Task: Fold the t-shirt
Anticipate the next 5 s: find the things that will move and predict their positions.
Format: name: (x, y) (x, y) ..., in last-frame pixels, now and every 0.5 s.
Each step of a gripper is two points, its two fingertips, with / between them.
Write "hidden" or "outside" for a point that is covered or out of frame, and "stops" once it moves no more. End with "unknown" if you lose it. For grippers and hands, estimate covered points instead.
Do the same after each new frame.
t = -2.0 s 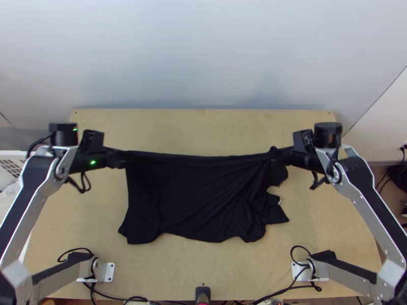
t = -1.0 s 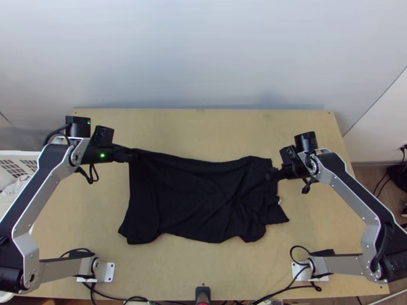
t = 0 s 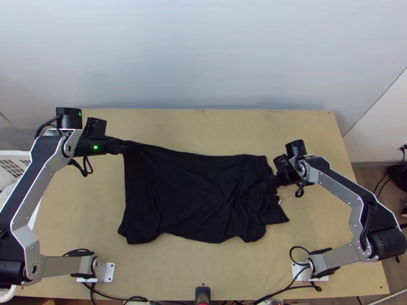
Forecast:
black t-shirt: (198, 194) (196, 187) (198, 172) (209, 188) (213, 223) (211, 231) (213, 240) (207, 238) (200, 168) (193, 165) (192, 176)
robot's left gripper: (129, 144)/(129, 144) (120, 136)/(120, 136) (86, 115)/(86, 115) (44, 150)/(44, 150) (25, 193)/(25, 193) outside outside (3, 153)/(3, 153) (78, 96)/(78, 96) (104, 104)/(104, 104) (110, 133)/(110, 133)
robot's right gripper: (266, 184)/(271, 182) (267, 154)/(267, 154) (288, 104)/(288, 104) (388, 133)/(388, 133) outside outside outside outside (348, 73)/(348, 73) (289, 90)/(289, 90) (265, 118)/(265, 118)

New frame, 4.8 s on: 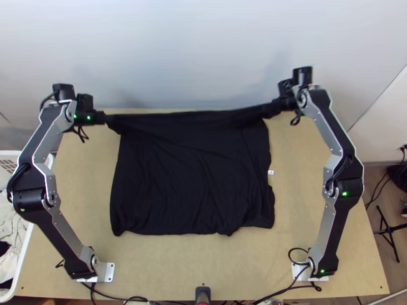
black t-shirt: (191, 173) (193, 180) (193, 183) (193, 184) (193, 184) (193, 184) (193, 184) (193, 184) (193, 184) (193, 183) (193, 178)
robot's left gripper: (109, 120)/(109, 120) (112, 147)/(112, 147) (107, 155)/(107, 155) (97, 162)/(115, 164) (105, 186)/(123, 196) (115, 213)/(128, 231) (120, 217)/(128, 237) (125, 216)/(131, 232) (127, 224)/(129, 228) (121, 220)/(121, 220) (106, 203)/(106, 203)
robot's right gripper: (271, 106)/(271, 106) (266, 136)/(266, 136) (272, 155)/(273, 155) (265, 163)/(284, 156) (269, 202)/(287, 189) (268, 229)/(281, 211) (267, 236)/(277, 217) (262, 227)/(270, 213) (260, 218)/(263, 213) (264, 214)/(264, 214) (274, 213)/(275, 213)

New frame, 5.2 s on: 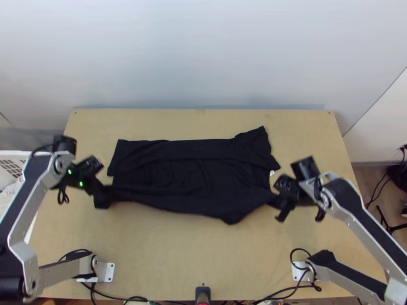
black t-shirt: (193, 175) (193, 166) (192, 161) stops
robot's left gripper: (104, 186)/(104, 186) (112, 162)/(112, 162) (114, 161)/(114, 161) (108, 154)/(120, 162) (88, 143)/(106, 148) (94, 152)/(110, 151) (104, 160)/(117, 156) (112, 162)/(125, 157) (108, 163)/(122, 159) (115, 167)/(128, 163) (129, 167)/(134, 166)
robot's right gripper: (275, 196)/(275, 196) (267, 166)/(267, 166) (266, 148)/(266, 148) (264, 151)/(273, 145) (271, 143)/(283, 135) (246, 150)/(249, 147) (219, 157)/(219, 157) (216, 161)/(216, 161) stops

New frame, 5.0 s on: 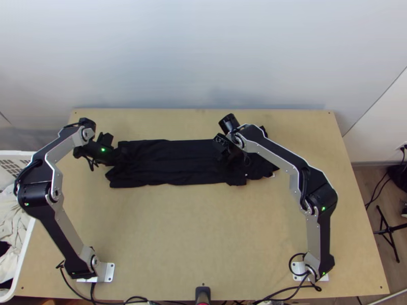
black t-shirt: (193, 161) (189, 162) (187, 162) (189, 162) (205, 161) (210, 160) stops
robot's left gripper: (129, 167)/(134, 166) (127, 166)/(127, 166) (105, 165)/(105, 165) (130, 152)/(130, 152) (204, 148)/(204, 148) (227, 151)/(239, 150) (199, 135)/(208, 129) (222, 146)/(231, 144) (235, 152)/(243, 153) (224, 148)/(237, 150) (192, 147)/(202, 150)
robot's right gripper: (216, 163)/(216, 163) (216, 159)/(216, 159) (232, 153)/(232, 153) (246, 153)/(246, 153) (258, 157)/(258, 157) (263, 161)/(264, 161) (258, 162)/(260, 161) (261, 166)/(263, 165) (272, 170)/(274, 169) (273, 173)/(275, 172) (263, 174)/(265, 172)

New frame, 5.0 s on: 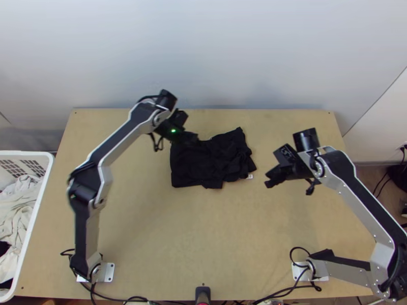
robot's left gripper: (192, 147)/(202, 150) (187, 160)/(187, 160) (187, 165)/(187, 165) (187, 167)/(187, 167) (188, 171)/(188, 171) (188, 174)/(188, 174) (189, 173)/(189, 173) (189, 173)/(189, 173) (188, 173)/(188, 173) (187, 176)/(187, 176) (176, 162)/(193, 167)
robot's right gripper: (263, 174)/(265, 172) (233, 158)/(233, 158) (209, 159)/(209, 159) (211, 161)/(211, 161) (250, 154)/(250, 154) (264, 144)/(264, 144) (228, 149)/(228, 148) (218, 164)/(218, 164) (241, 168)/(241, 168) (269, 172)/(271, 170) (256, 155)/(271, 149)

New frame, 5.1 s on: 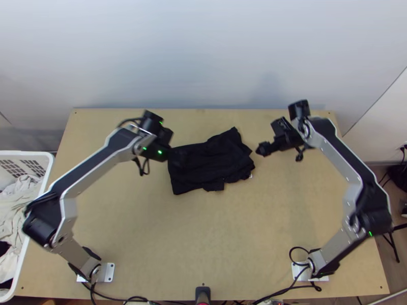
black t-shirt: (211, 163) (211, 163) (211, 163) (211, 163) (211, 161) (240, 147) (274, 146) (307, 148) (327, 149) stops
robot's left gripper: (173, 157)/(189, 162) (152, 158)/(170, 162) (144, 163)/(161, 167) (134, 166)/(152, 170) (130, 169)/(148, 172) (130, 169)/(148, 172) (134, 168)/(152, 171) (139, 166)/(156, 170) (139, 165)/(156, 171) (135, 164)/(153, 169) (121, 160)/(141, 165)
robot's right gripper: (253, 151)/(267, 146) (240, 145)/(252, 142) (226, 155)/(235, 150) (212, 168)/(215, 165) (210, 169)/(217, 162) (239, 155)/(247, 148) (284, 147)/(294, 144) (317, 152)/(330, 152) (320, 147)/(336, 147) (321, 129)/(344, 127) (312, 132)/(340, 128)

